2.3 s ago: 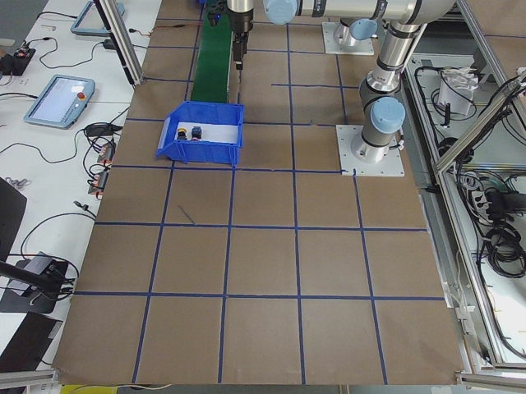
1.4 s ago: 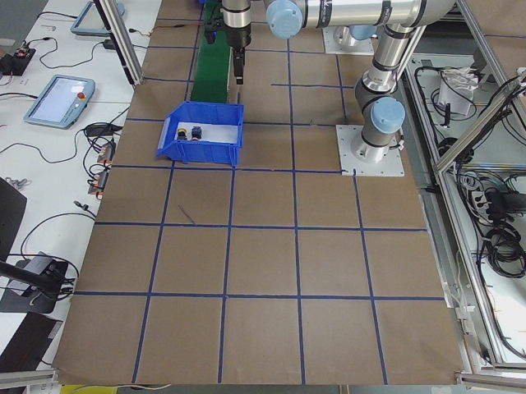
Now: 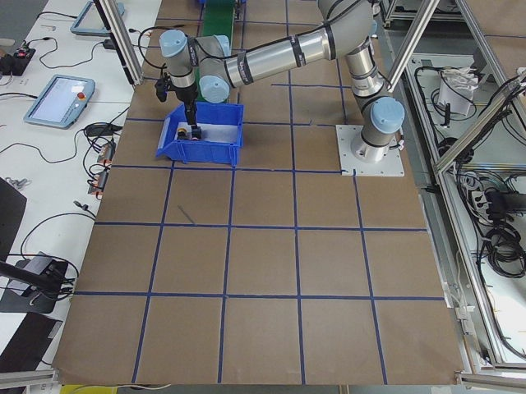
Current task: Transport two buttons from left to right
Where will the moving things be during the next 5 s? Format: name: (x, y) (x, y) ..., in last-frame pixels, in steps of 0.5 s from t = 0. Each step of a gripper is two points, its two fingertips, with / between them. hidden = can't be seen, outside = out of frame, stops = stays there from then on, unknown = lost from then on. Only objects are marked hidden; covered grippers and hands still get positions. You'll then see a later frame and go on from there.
red push button: (196, 133) (196, 133) (196, 133) (196, 133) (196, 133) (196, 133) (196, 133) (196, 133) (196, 133) (199, 115) (202, 94)
robot's left gripper: (195, 128)/(195, 112) (194, 133)/(195, 118) (191, 137)/(195, 122) (191, 140)/(196, 125) (192, 140)/(196, 125) (192, 140)/(197, 125) (193, 141)/(197, 125) (193, 143)/(197, 127) (192, 143)/(197, 129) (190, 136)/(194, 123) (195, 108)/(198, 94)

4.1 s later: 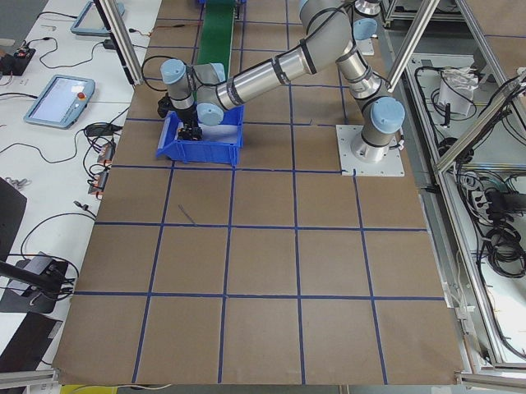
red push button: (196, 133) (200, 112) (203, 90) (206, 69) (206, 75) (206, 81) (206, 83) hidden hidden hidden hidden
robot's left gripper: (192, 143)/(196, 130) (191, 133)/(195, 119) (196, 101)/(198, 88) (203, 74)/(204, 62) (201, 81)/(203, 70) (202, 85)/(204, 74) (204, 88)/(206, 75) (196, 98)/(198, 84) (189, 120)/(190, 104) (184, 134)/(184, 117) (181, 138)/(182, 122)

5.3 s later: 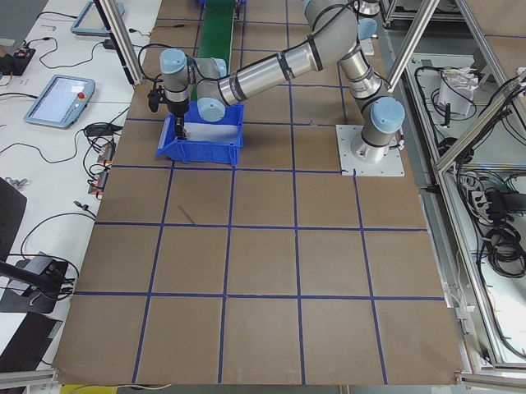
red push button: hidden hidden hidden (208, 64) (208, 63) (209, 61) (207, 57) (205, 49) (202, 41) hidden hidden
yellow push button: (182, 135) (182, 135) (182, 135) (182, 135) (182, 135) (182, 135) (182, 135) (182, 135) (182, 135) (181, 130) (182, 118)
robot's left gripper: (181, 139)/(182, 124) (181, 141)/(181, 126) (180, 143)/(181, 127) (180, 144)/(181, 129) (180, 144)/(181, 128) (181, 144)/(182, 128) (181, 145)/(182, 129) (181, 145)/(182, 129) (181, 146)/(182, 130) (180, 144)/(181, 131) (180, 126)/(181, 112)
robot's right gripper: outside (259, 4)/outside (247, 16)/(228, 15) (228, 28)/(208, 28) (223, 41)/(204, 41) (220, 52)/(201, 52) (218, 56)/(200, 57) (212, 55)/(203, 55) (207, 44)/(199, 44) (200, 16)/(193, 13) outside

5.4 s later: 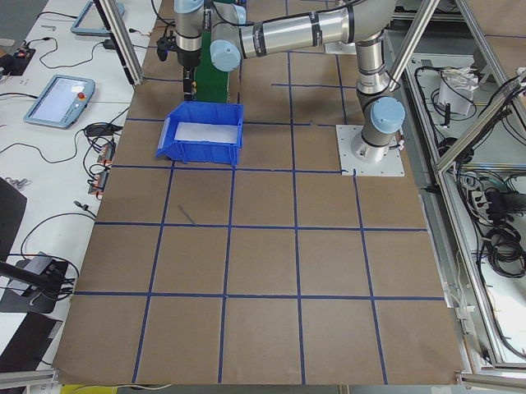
yellow push button: (191, 91) (194, 89) (197, 86) (201, 85) (206, 84) (207, 83) (207, 82) (207, 80) (207, 77) (208, 75) (208, 73)
robot's left gripper: (188, 98)/(190, 85) (194, 82)/(195, 69) (196, 88)/(198, 76) (199, 90)/(201, 79) (204, 91)/(206, 78) (205, 92)/(206, 79) (216, 92)/(219, 78) (237, 90)/(240, 75) (239, 85)/(242, 69) (236, 90)/(240, 73) (236, 90)/(239, 74)

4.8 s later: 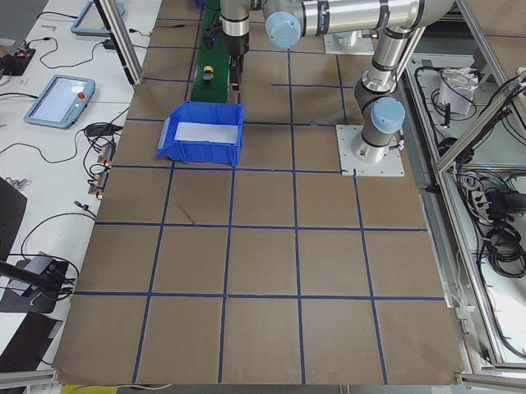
yellow push button: (208, 74) (208, 72) (208, 71) (208, 69) (209, 67) (209, 65) (209, 64) (210, 62) stops
robot's right gripper: outside outside outside outside outside outside (235, 0)/outside (242, 10)/(226, 3) (241, 17)/(223, 14) (227, 41)/(209, 39) (218, 49)/(200, 48)

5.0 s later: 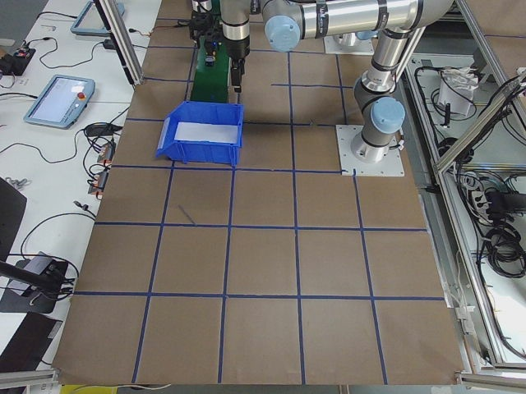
robot's right gripper: (218, 50)/(200, 48) (219, 55)/(201, 54) (218, 56)/(203, 55) (213, 55)/(205, 54) (207, 39)/(199, 37) (204, 1)/outside outside outside outside outside outside

